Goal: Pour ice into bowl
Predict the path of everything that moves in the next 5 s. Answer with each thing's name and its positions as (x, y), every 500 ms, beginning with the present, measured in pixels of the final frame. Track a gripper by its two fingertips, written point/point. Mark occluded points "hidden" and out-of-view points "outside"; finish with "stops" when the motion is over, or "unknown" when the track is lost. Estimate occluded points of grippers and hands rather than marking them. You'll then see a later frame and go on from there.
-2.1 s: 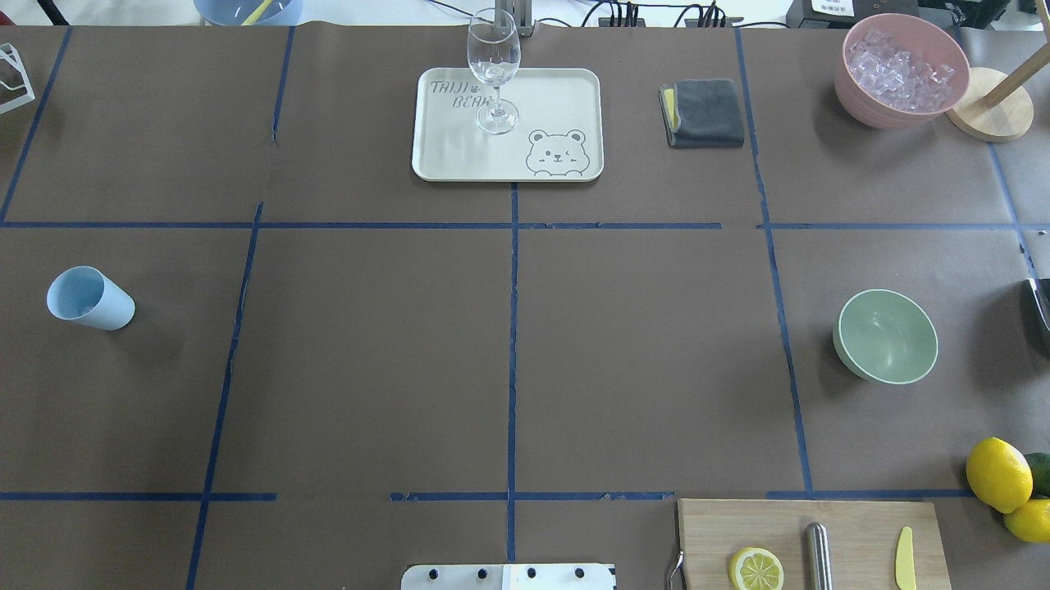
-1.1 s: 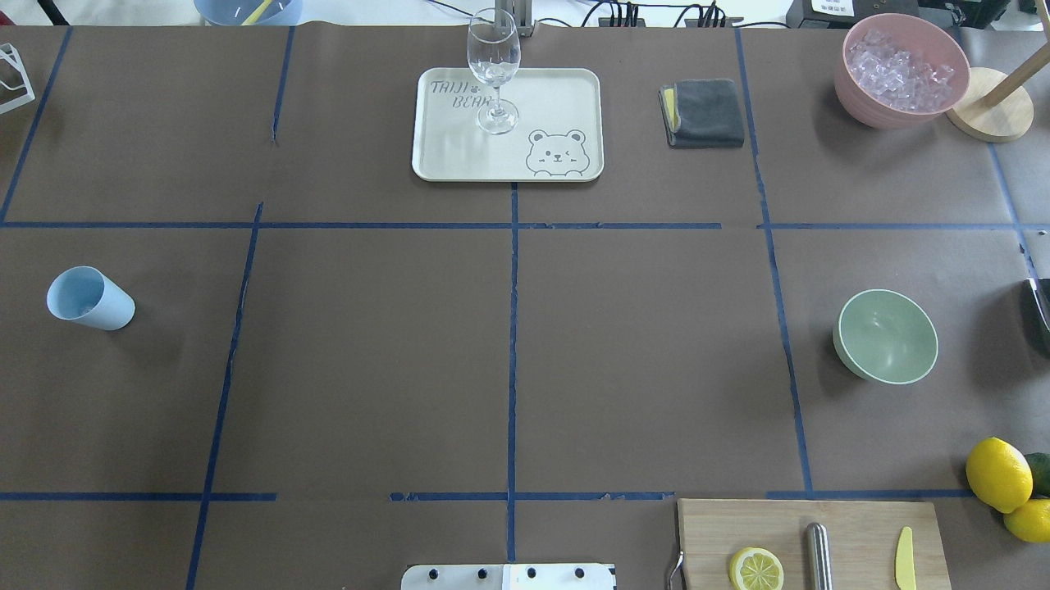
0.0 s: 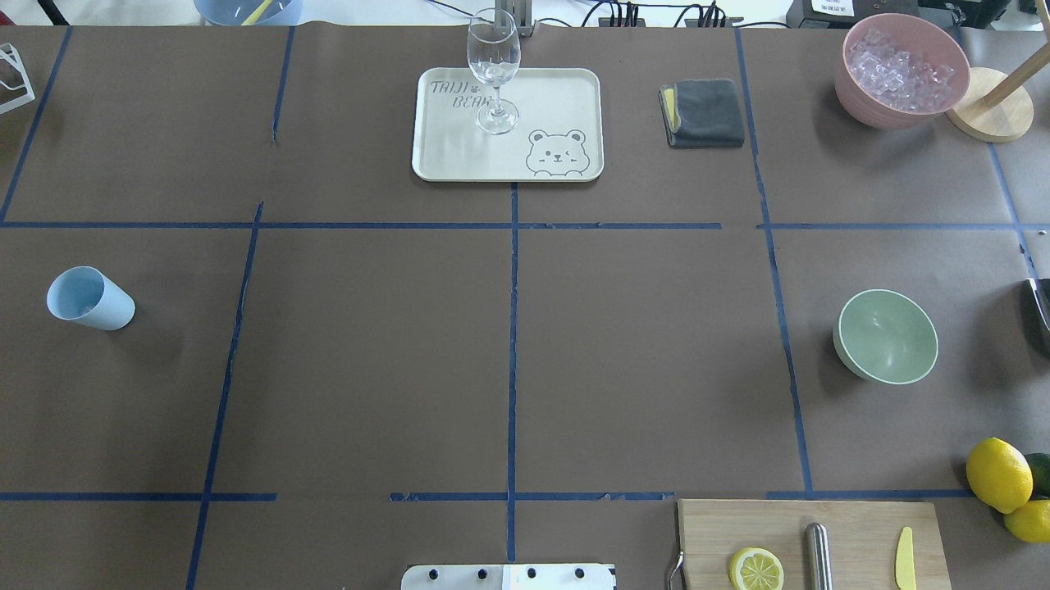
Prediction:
green bowl: (886, 336) (886, 336) (886, 336) (886, 336) (855, 312) (784, 289) (578, 263) (428, 261) (375, 283) stops
robot's right gripper: outside (948, 295)/(988, 269) (893, 312)/(933, 287) (878, 305)/(905, 289) (884, 295)/(886, 294) (787, 271)/(789, 270) (587, 250)/(590, 250) (460, 254)/(463, 254) (419, 280)/(422, 280) (398, 276)/(437, 276) (473, 204)/(535, 198)

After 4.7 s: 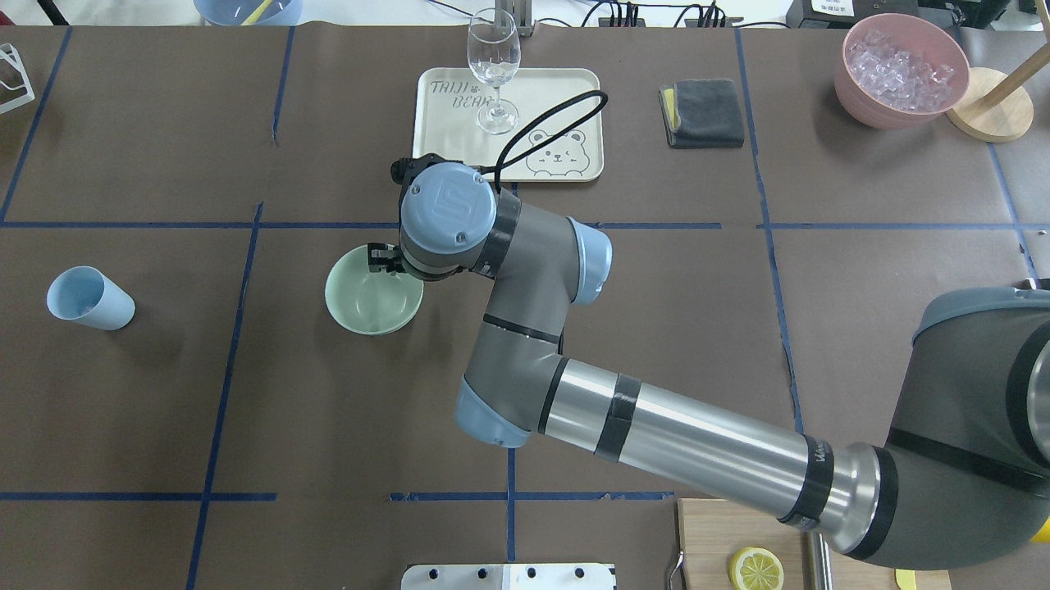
robot's left gripper: outside outside outside outside outside outside outside/(21, 251) (2, 284)/(66, 290) (17, 308)/(81, 312) (41, 311)/(104, 316) (60, 309)/(122, 313)
robot's right gripper: (402, 256)/(460, 255) (554, 175)/(613, 164) (811, 131)/(860, 105) outside outside outside stops

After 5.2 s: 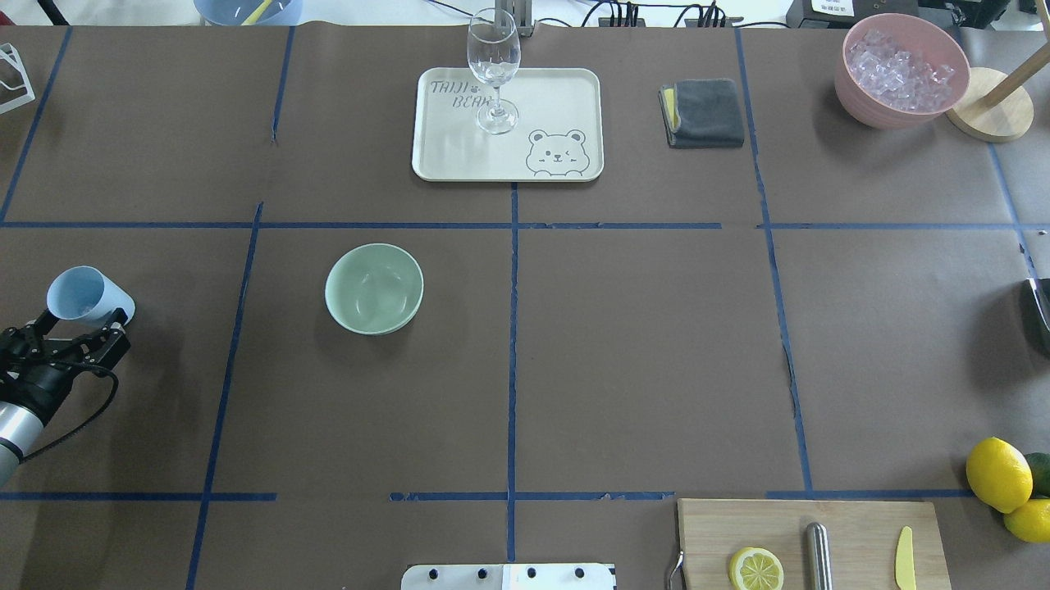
light blue cup: (90, 298) (90, 298) (90, 298) (91, 297) (92, 295) (97, 292) (146, 267) (201, 247) (242, 241) (291, 231) (293, 231)
clear ice cubes: hidden hidden hidden hidden hidden hidden (154, 277) (200, 255) (239, 245) (287, 240) (292, 246)
robot's left gripper: (60, 307)/(122, 311) (60, 298)/(121, 300) (75, 294)/(135, 294) (75, 294)/(132, 294) (85, 292)/(131, 291) (104, 289)/(147, 292) (135, 261)/(182, 276) (192, 234)/(238, 257) (229, 222)/(268, 252) (271, 206)/(298, 240) (278, 199)/(291, 233)

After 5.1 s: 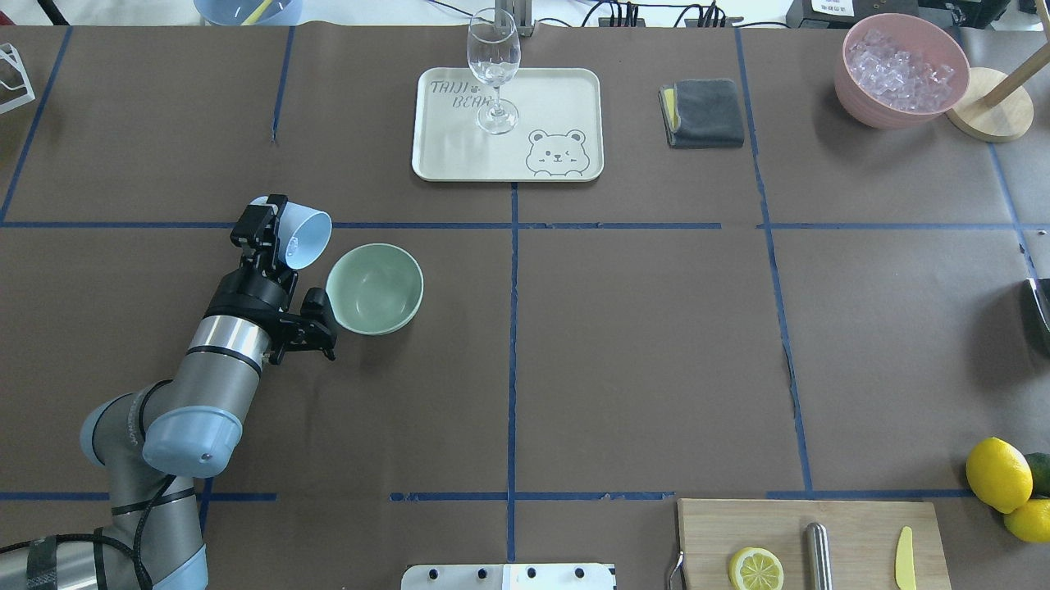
light blue cup: (294, 231) (310, 257) (317, 262) (317, 258) (318, 254) (323, 255) (330, 261) (336, 265) (332, 265) (302, 265) (170, 271)
clear ice cubes: (294, 247) (327, 272) (342, 281) (357, 289) (373, 297) stops
robot's left gripper: (281, 203)/(292, 237) (309, 230)/(308, 260) (319, 237)/(311, 264) (326, 232)/(309, 255) (326, 230)/(309, 253) (324, 225)/(313, 250) (319, 223)/(338, 256) (318, 242)/(362, 271) (326, 254)/(373, 270) (289, 255)/(336, 269) (176, 260)/(223, 270)

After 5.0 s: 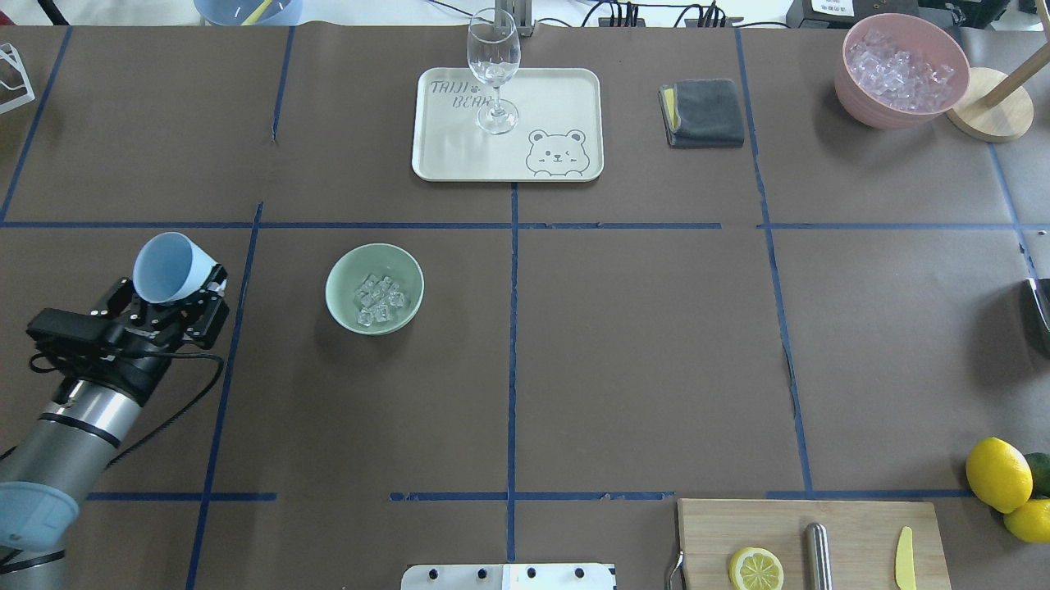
light blue cup: (177, 270) (73, 278) (62, 283) (82, 296) (85, 300) (85, 308) stops
robot's left gripper: (186, 260)/(233, 270) (72, 268)/(121, 275) (67, 283)/(114, 290) (82, 289)/(127, 295) (80, 291)/(127, 296) (58, 279)/(117, 289) (21, 238)/(84, 254) outside outside outside outside
robot's right gripper: outside outside outside outside outside outside outside outside outside (874, 164)/(924, 146) (629, 205)/(690, 191)

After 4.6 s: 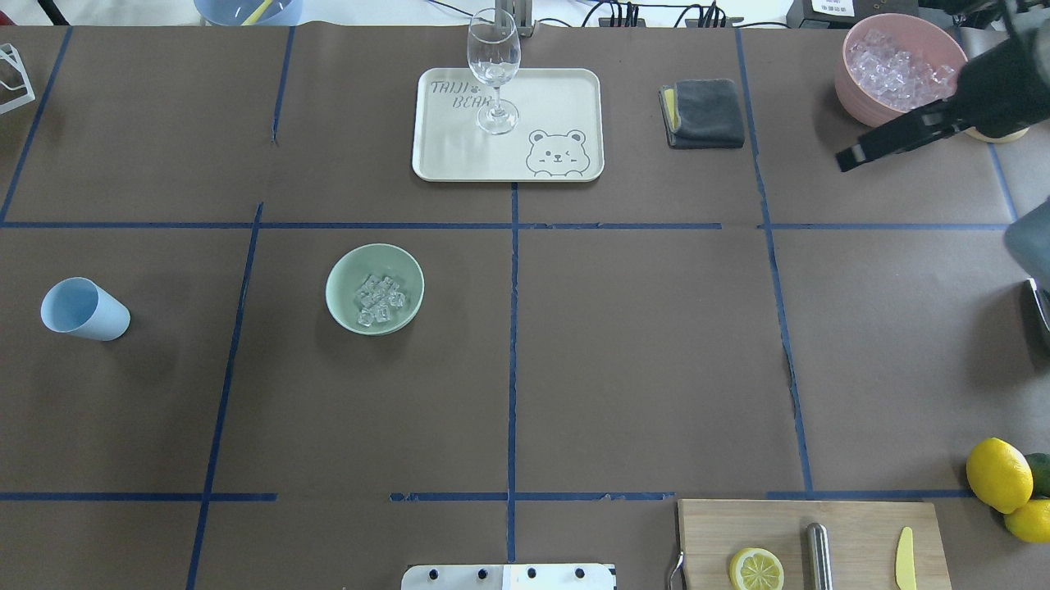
green bowl: (374, 288) (374, 288) (374, 288) (374, 288) (374, 288) (375, 289) (422, 261) (544, 220) (705, 206) (822, 263) (865, 297)
clear ice cubes: (379, 300) (379, 300) (379, 300) (379, 300) (379, 300) (380, 301) (424, 274) (539, 234) (692, 220) (806, 276) (847, 307)
robot's right gripper: (847, 165)/(897, 147) (608, 211)/(670, 197) (441, 237)/(505, 229) (385, 268)/(437, 263) (402, 290)/(435, 287) (419, 289)/(422, 288) (456, 252)/(460, 251) (574, 207)/(578, 206) (730, 197)/(733, 197) (855, 256)/(858, 255) (902, 293)/(904, 292)

